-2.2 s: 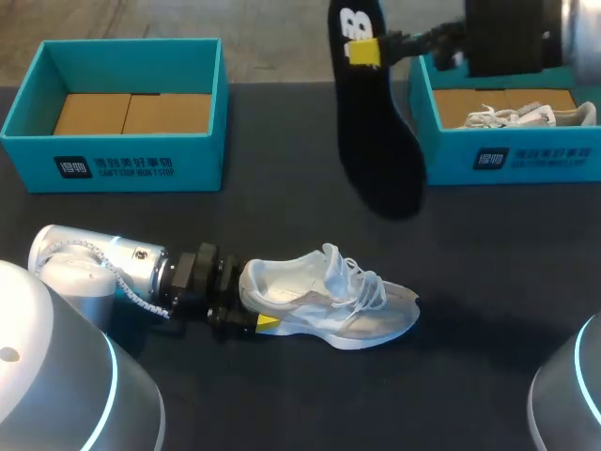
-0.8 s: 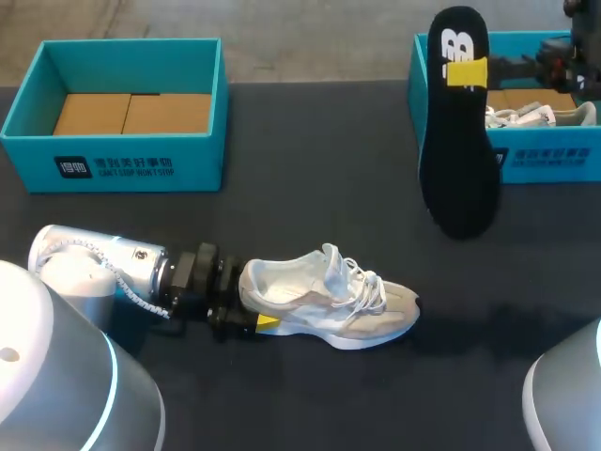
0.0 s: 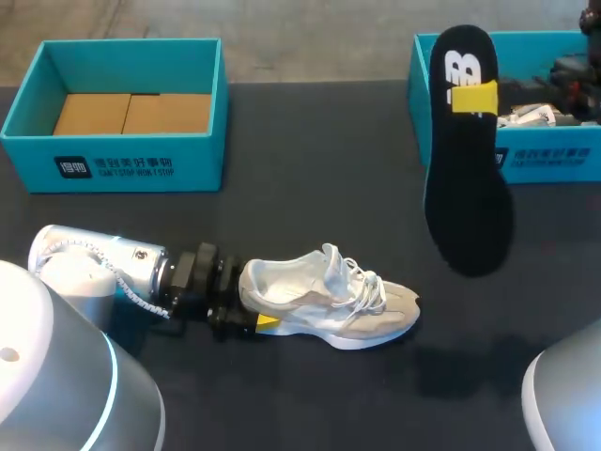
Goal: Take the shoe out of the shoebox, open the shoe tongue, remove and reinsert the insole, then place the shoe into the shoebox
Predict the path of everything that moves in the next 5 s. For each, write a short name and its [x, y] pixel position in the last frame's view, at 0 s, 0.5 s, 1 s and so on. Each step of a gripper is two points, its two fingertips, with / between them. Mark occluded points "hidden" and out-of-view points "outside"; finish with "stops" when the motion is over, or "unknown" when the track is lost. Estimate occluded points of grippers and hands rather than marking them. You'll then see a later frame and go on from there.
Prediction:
white and beige sneaker: [328, 301] [328, 301] [328, 301] [326, 300] [319, 296] [315, 287] [314, 279] [312, 277] stops
robot's left gripper: [285, 284]/[279, 320] [285, 284]/[279, 320] [285, 284]/[279, 320] [285, 285]/[277, 324] [274, 284]/[266, 325] [268, 277]/[266, 317] [267, 270]/[267, 310] [265, 268]/[262, 308] [260, 263]/[257, 305] [251, 257]/[251, 299] [234, 258]/[233, 301]

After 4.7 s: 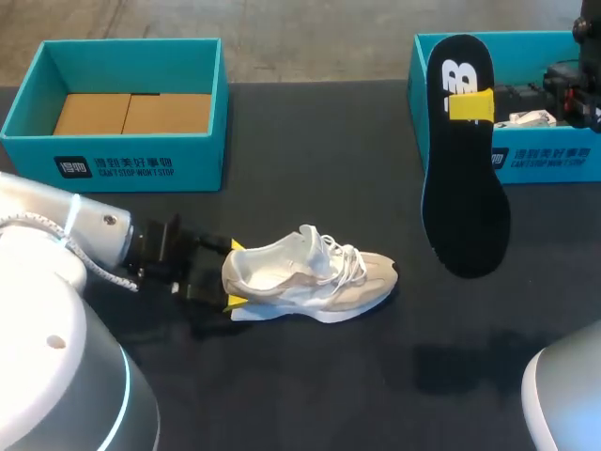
white and beige sneaker: [308, 278] [307, 279] [306, 279] [306, 279] [306, 279] [306, 279] [306, 279] [306, 279] [304, 279] [290, 281] [277, 283]
robot's left gripper: [246, 259]/[245, 301] [232, 261]/[231, 304] [229, 255]/[227, 296] [232, 243]/[230, 286] [226, 235]/[224, 275] [248, 218]/[246, 259] [269, 224]/[270, 264] [281, 229]/[284, 266] [283, 246]/[284, 260] [286, 250]/[286, 253] [274, 241]/[272, 243]

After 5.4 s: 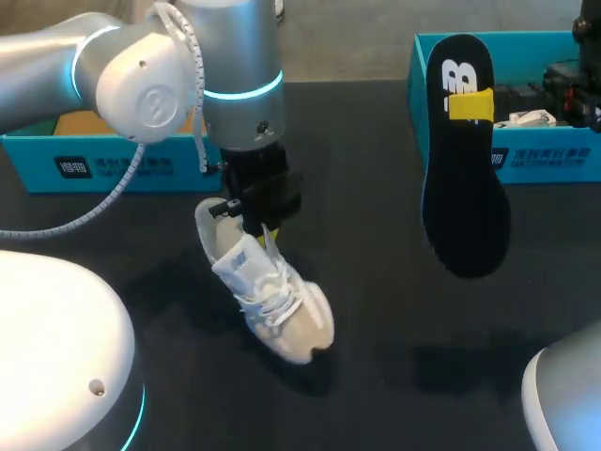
white and beige sneaker: [267, 284] [266, 307] [265, 330] [274, 339] [284, 349] [289, 354] stops
robot's left gripper: [265, 245]/[262, 246] [266, 280]/[262, 280] [280, 294]/[277, 294] [283, 304]/[280, 304] [298, 317]/[294, 317] [328, 321]/[301, 320] [353, 269]/[297, 278] [326, 219]/[269, 238] [307, 203]/[262, 234] [292, 185]/[267, 220] [273, 171]/[276, 209]

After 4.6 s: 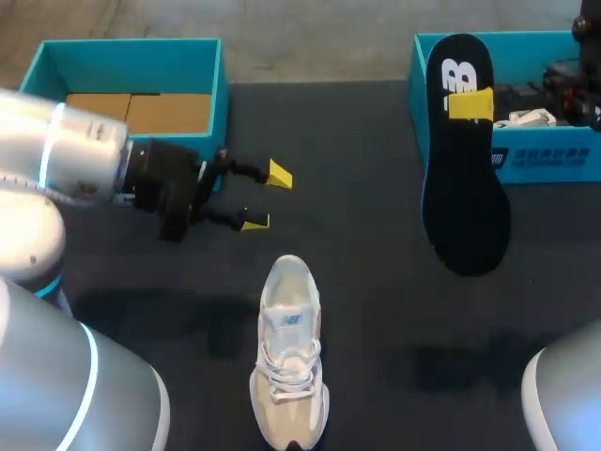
black and blue insole: [465, 157] [465, 157] [459, 167] [427, 137] [396, 121] [382, 116] [358, 132] [347, 148] [343, 153] [340, 156] [338, 158]
robot's left gripper: [289, 184]/[269, 220] [270, 169]/[277, 207] [273, 161]/[278, 199] [274, 156]/[277, 196] [274, 156]/[277, 195] [274, 156]/[277, 196] [274, 156]/[277, 195] [274, 156]/[277, 195] [275, 157]/[277, 195] [289, 154]/[293, 189] [320, 153]/[323, 185]
robot's right gripper: [449, 108]/[449, 108] [449, 108]/[449, 108] [447, 113]/[446, 112] [412, 83]/[412, 83] [378, 67]/[378, 67] [361, 56]/[361, 56] [333, 74]/[333, 75] [326, 87]/[327, 89] [319, 102]/[319, 103] stops

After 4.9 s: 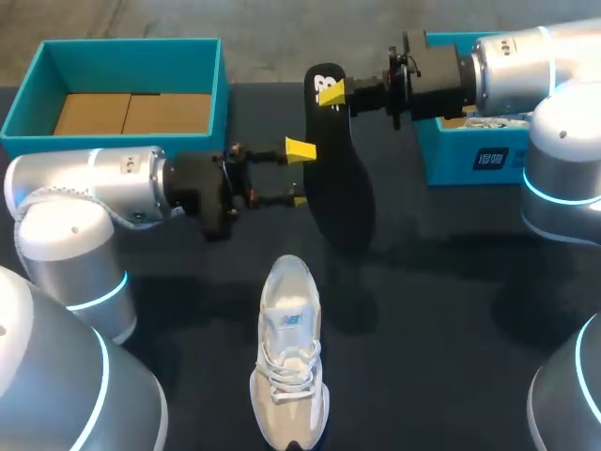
black and blue insole: [338, 158] [338, 158] [339, 159] [342, 157] [323, 164] [299, 170] [262, 172] [260, 171] [240, 154] [228, 141] [230, 141]
robot's left gripper: [316, 154]/[319, 188] [328, 153]/[330, 170] [332, 156]/[332, 168] [337, 161]/[337, 163] [332, 159]/[332, 161] [290, 168]/[289, 171] [257, 167]/[257, 169] [254, 168]/[253, 171] [227, 139]/[226, 143] [223, 137]/[223, 141] [224, 134]/[224, 137]
robot's right gripper: [319, 101]/[319, 103] [319, 101]/[319, 103] [319, 101]/[319, 103] [319, 101]/[319, 103] [317, 93]/[321, 112] [338, 117]/[342, 150] [349, 131]/[351, 165] stops

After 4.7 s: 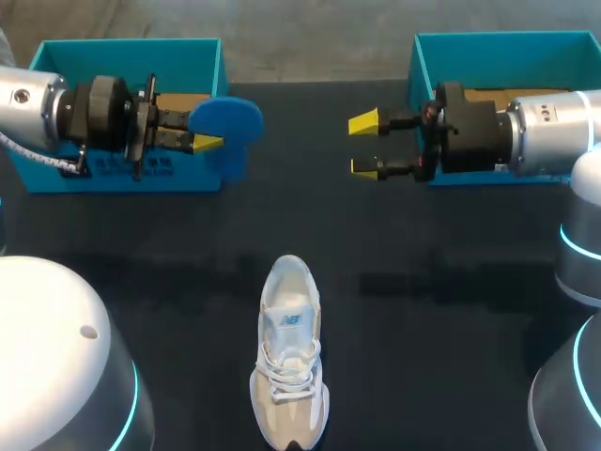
black and blue insole: [226, 136] [232, 145] [237, 153] [247, 163] [261, 166] [272, 173] stops
robot's left gripper: [223, 134]/[222, 138] [229, 134]/[228, 137] [234, 145]/[234, 146] [246, 154]/[246, 153] [257, 150]/[257, 149] [272, 156]/[271, 154] stops
robot's right gripper: [349, 131]/[352, 165] [349, 131]/[352, 165] [349, 131]/[352, 165] [349, 131]/[351, 165] [349, 131]/[351, 165] [349, 131]/[351, 165] [344, 115]/[357, 148] [317, 67]/[353, 102] [271, 62]/[328, 86] [224, 86]/[292, 84] [228, 85]/[298, 73]

